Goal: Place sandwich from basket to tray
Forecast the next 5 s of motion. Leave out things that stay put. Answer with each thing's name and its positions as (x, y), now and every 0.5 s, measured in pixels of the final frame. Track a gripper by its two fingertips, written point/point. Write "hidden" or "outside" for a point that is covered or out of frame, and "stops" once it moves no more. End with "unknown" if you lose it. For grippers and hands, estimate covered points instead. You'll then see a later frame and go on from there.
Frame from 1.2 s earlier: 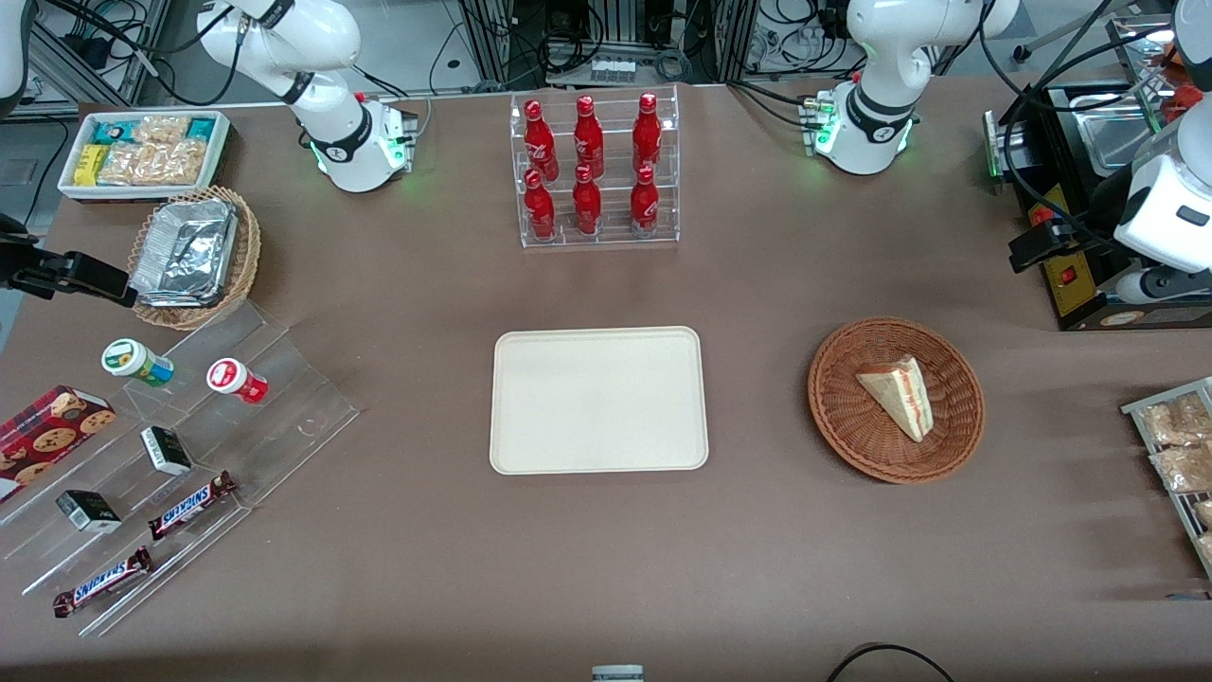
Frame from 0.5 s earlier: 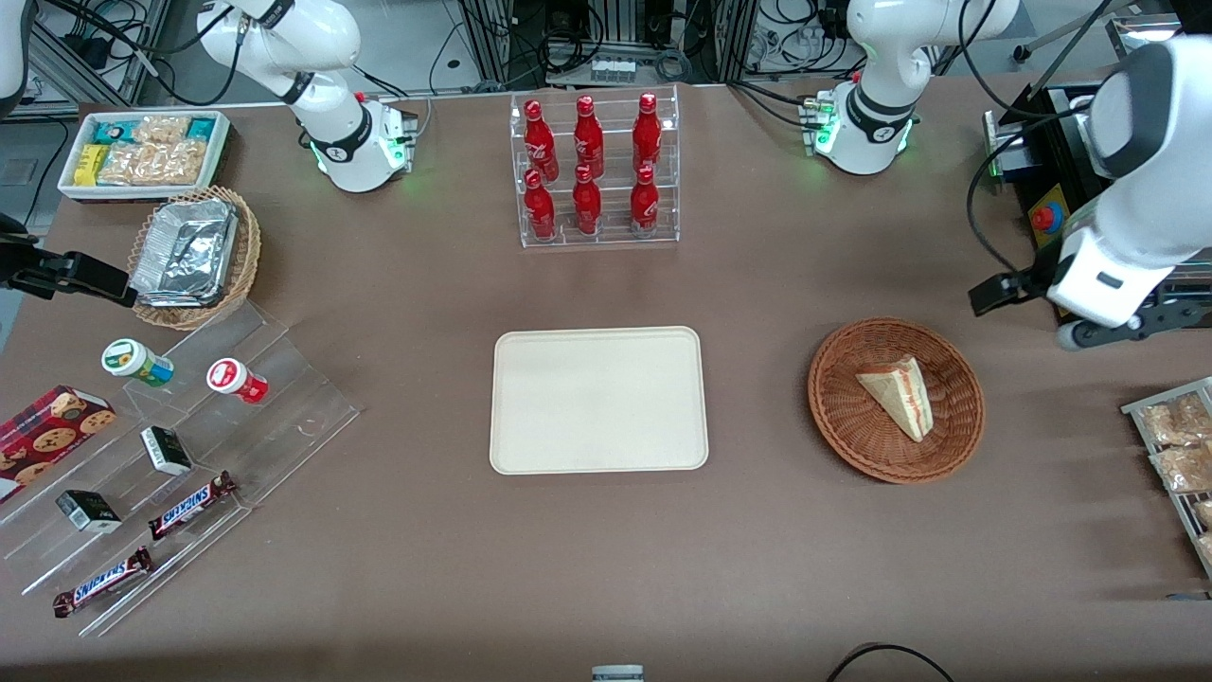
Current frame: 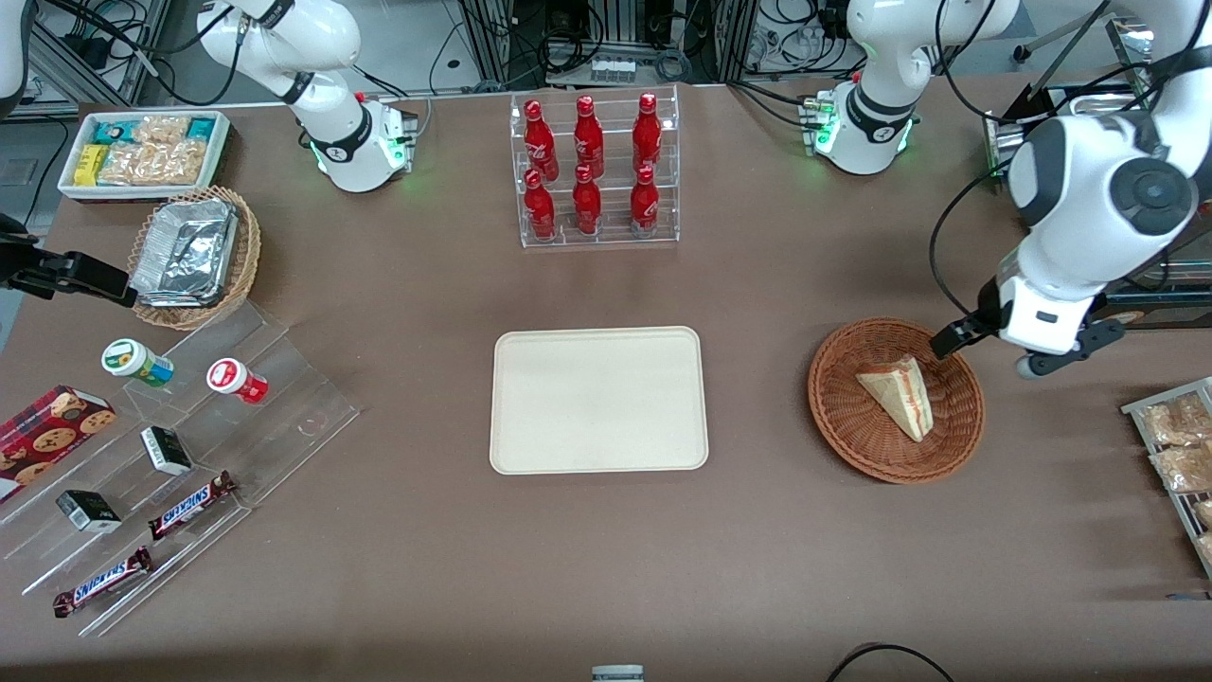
triangular sandwich: (900, 396) (900, 396) (900, 396) (876, 398) (852, 401) (829, 403) (738, 406) (671, 410) (645, 408) (638, 401) (636, 398)
gripper: (940, 353)/(991, 327) (907, 372)/(953, 345) (886, 391)/(928, 365) (887, 382)/(908, 369) (889, 375)/(897, 371) (830, 371)/(840, 368) (733, 369)/(743, 368) (666, 378)/(675, 379) (650, 384)/(659, 384) (638, 375)/(650, 376) (623, 374)/(668, 379)

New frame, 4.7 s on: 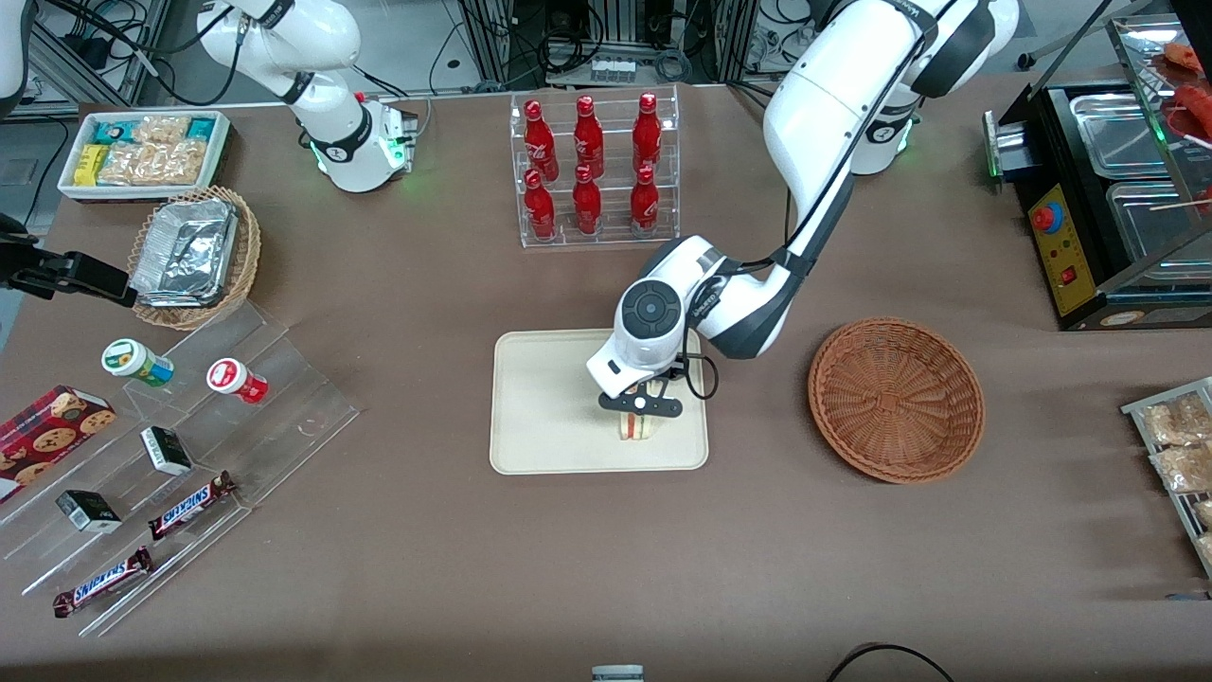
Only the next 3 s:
gripper: (632, 375)/(657, 377) (619, 375)/(669, 380) (626, 367)/(679, 371) (708, 387)/(770, 382) (827, 404)/(891, 390) (917, 368)/(990, 366) (998, 294)/(1082, 294)

